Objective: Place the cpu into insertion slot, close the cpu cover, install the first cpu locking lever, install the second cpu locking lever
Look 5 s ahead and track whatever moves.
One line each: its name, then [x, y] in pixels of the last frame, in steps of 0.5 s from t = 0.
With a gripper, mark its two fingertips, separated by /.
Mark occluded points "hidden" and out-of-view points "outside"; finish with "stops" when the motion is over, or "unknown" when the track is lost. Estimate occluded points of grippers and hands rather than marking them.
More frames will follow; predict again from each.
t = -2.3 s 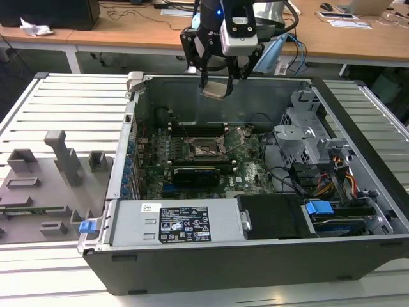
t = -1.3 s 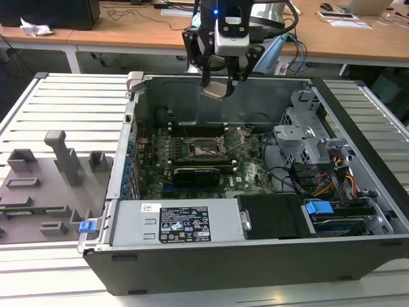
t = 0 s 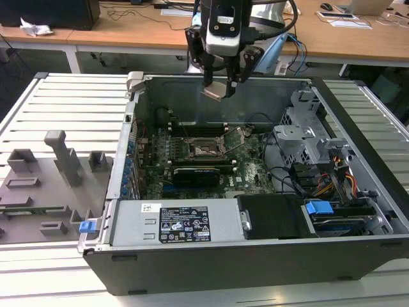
square silver CPU: [215, 91] [216, 91] [216, 91] [216, 91] [216, 92] [217, 93] [217, 96] [217, 99] [215, 101] [213, 102] [212, 103]
gripper: [226, 105]/[208, 96] [226, 106]/[208, 96] [226, 106]/[209, 96] [226, 107]/[210, 96] [226, 107]/[211, 96] [226, 109]/[212, 97] [225, 112]/[213, 100] [225, 115]/[214, 102] [222, 118]/[212, 104] stops

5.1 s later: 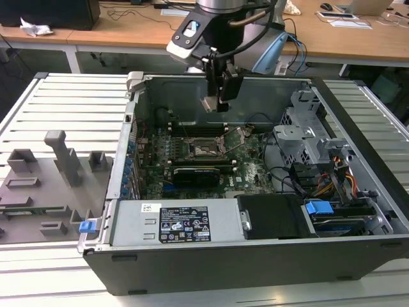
square silver CPU: [212, 104] [212, 106] [211, 111] [210, 116] [210, 118] [210, 120] [209, 123] [209, 126] [209, 128] [208, 130] [208, 133]
gripper: [220, 120]/[211, 106] [219, 122]/[212, 108] [216, 129]/[212, 114] [215, 132]/[212, 118] [214, 135]/[211, 120] [214, 137]/[211, 122] [213, 138]/[210, 124] [213, 143]/[210, 129] [212, 145]/[210, 130] [212, 146]/[210, 132] [211, 149]/[210, 134]

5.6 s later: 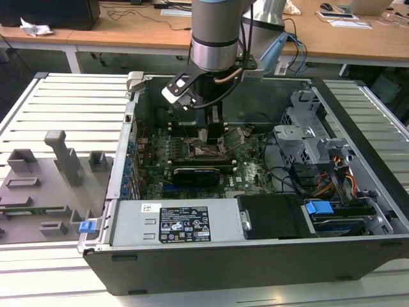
square silver CPU: [208, 135] [208, 137] [207, 139] [207, 141] [207, 143] [207, 144] [206, 145] stops
gripper: [211, 151]/[209, 137] [210, 153]/[208, 139] [210, 155]/[208, 141] [209, 156]/[207, 143] [209, 157]/[206, 144] [208, 157]/[206, 144] [207, 158]/[205, 145] stops

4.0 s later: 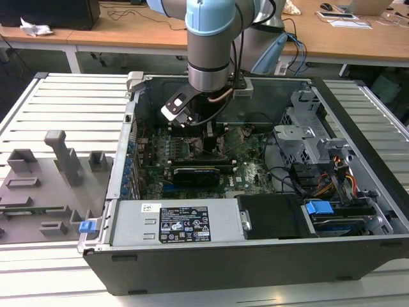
gripper: [206, 160]/[204, 147] [206, 161]/[204, 148] [206, 161]/[204, 148] [206, 162]/[204, 146] [206, 162]/[204, 146] [206, 160]/[204, 145] [206, 158]/[205, 147] [206, 154]/[205, 151] stops

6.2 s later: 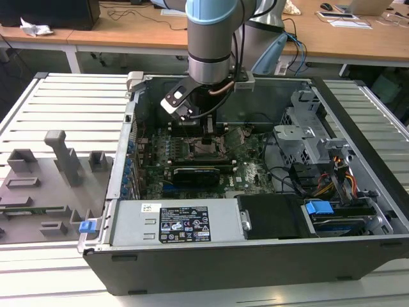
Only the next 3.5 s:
gripper: [206, 150]/[206, 150] [206, 148]/[206, 148] [206, 148]/[206, 148] [209, 147]/[209, 147] [210, 141]/[210, 141] [213, 139]/[213, 138] [219, 139]/[219, 138] [223, 139]/[223, 138]

